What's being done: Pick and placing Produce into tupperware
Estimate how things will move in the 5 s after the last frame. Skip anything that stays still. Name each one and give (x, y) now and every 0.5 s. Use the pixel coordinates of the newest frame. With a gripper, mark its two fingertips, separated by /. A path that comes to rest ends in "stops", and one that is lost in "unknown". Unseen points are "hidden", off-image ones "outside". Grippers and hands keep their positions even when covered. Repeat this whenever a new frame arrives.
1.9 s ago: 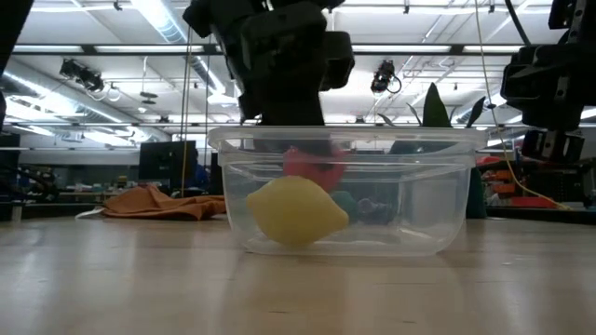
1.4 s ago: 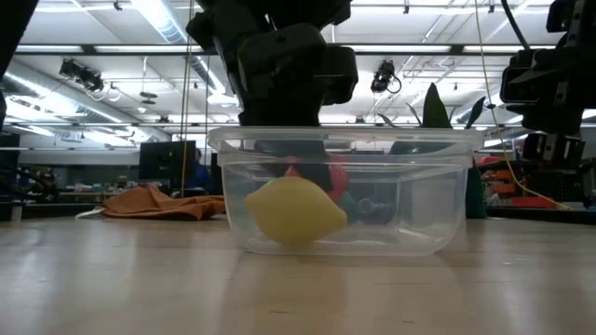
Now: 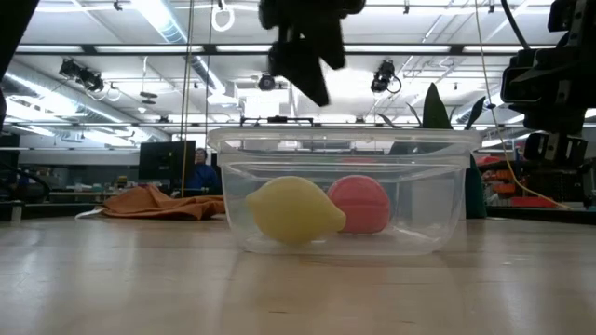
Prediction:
robot's left gripper: (324, 103)/(338, 69) (233, 95)/(237, 54) (184, 66)/(179, 32) outside outside outside outside outside outside outside outside
robot's right gripper: (511, 90)/(509, 103) (511, 89)/(510, 103) (515, 87)/(513, 101) (515, 86)/(512, 100) (515, 87)/(513, 101) (514, 87)/(512, 100) (499, 92)/(498, 105) (486, 98)/(486, 111) stops

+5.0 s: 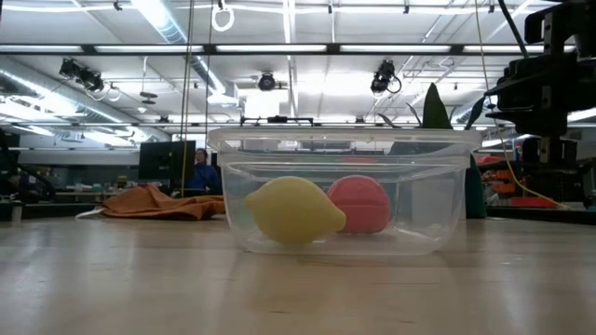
green toy lime: hidden hidden hidden hidden hidden (51, 147) (174, 89) (296, 32) (336, 38) (320, 87) (312, 119)
robot's left gripper: outside outside outside outside outside (116, 170)/(89, 149) (312, 80)/(322, 32) (349, 20)/outside (335, 58)/(353, 15) (318, 102)/(339, 68) (311, 159)/(335, 132)

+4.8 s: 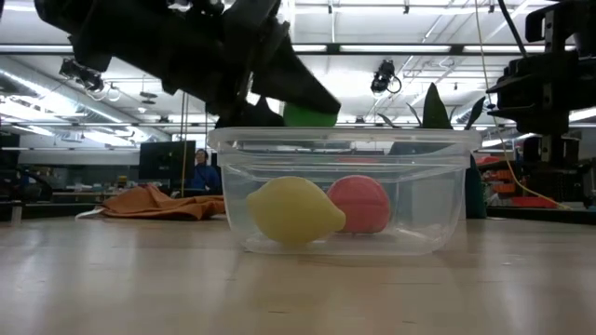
green toy lime: (310, 116) (314, 122) (319, 128) (315, 125) (308, 131) (302, 146) (297, 159) (291, 172) (262, 206) stops
robot's left gripper: (315, 140)/(339, 110) (312, 161)/(335, 135) (337, 138)/(358, 110) (319, 160)/(322, 147) (310, 158)/(305, 143) (302, 183)/(294, 171) (310, 180)/(303, 165) (313, 178)/(307, 162) (359, 146)/(372, 125) (352, 106)/(377, 86) (339, 111)/(364, 89)

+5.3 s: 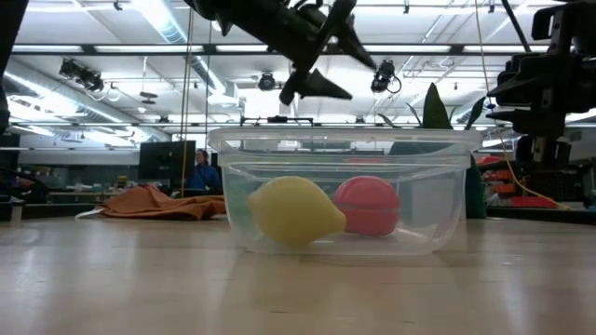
robot's left gripper: (352, 96)/(375, 68) (368, 12)/outside outside outside outside outside outside stops
robot's right gripper: (485, 101)/(485, 113) (478, 31)/(473, 44) (392, 53)/(391, 63) (315, 59)/(316, 71) (320, 124)/(320, 134) (322, 173)/(319, 174) (318, 195)/(317, 191) (314, 212)/(314, 206) (309, 209)/(310, 206) (308, 181)/(309, 179) (300, 107)/(302, 116)

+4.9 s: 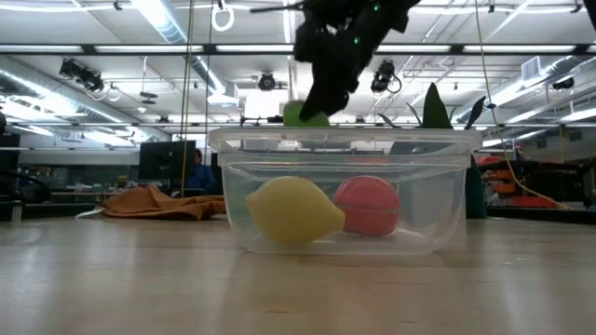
red toy peach: (366, 206) (366, 206) (366, 206) (366, 206) (366, 206) (366, 206) (369, 206) (378, 206) (384, 207) stops
green toy grapes: (306, 122) (314, 91) (325, 100) (318, 118) (319, 139) (319, 139) (317, 154) (314, 182) (311, 201) stops
robot's right gripper: (301, 120)/(303, 126) (309, 86)/(305, 103) (327, 80)/(319, 102) (316, 117)/(309, 137) (315, 138)/(307, 157) (315, 138)/(307, 158) (313, 157)/(303, 176) (316, 157)/(304, 177) (322, 127)/(312, 151) (352, 105)/(344, 120) (348, 138)/(354, 148)

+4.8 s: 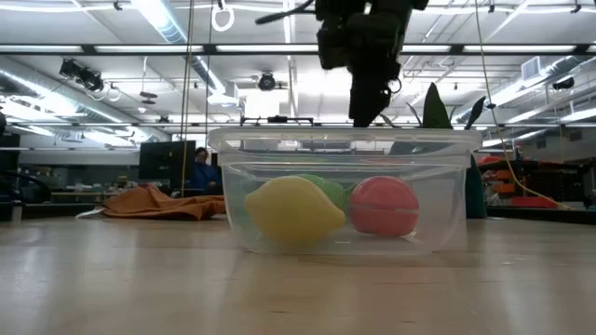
dark purple toy grapes: hidden hidden hidden hidden hidden hidden hidden hidden hidden (322, 167) (301, 134)
robot's right gripper: (352, 119)/(354, 132) (345, 159)/(361, 164) (357, 171)/(377, 173) (357, 193)/(380, 196) (353, 201)/(377, 205) (359, 214)/(382, 218) (359, 214)/(376, 217) (361, 214)/(375, 217) (354, 210)/(367, 212) (325, 181)/(336, 185) (286, 126)/(295, 135)

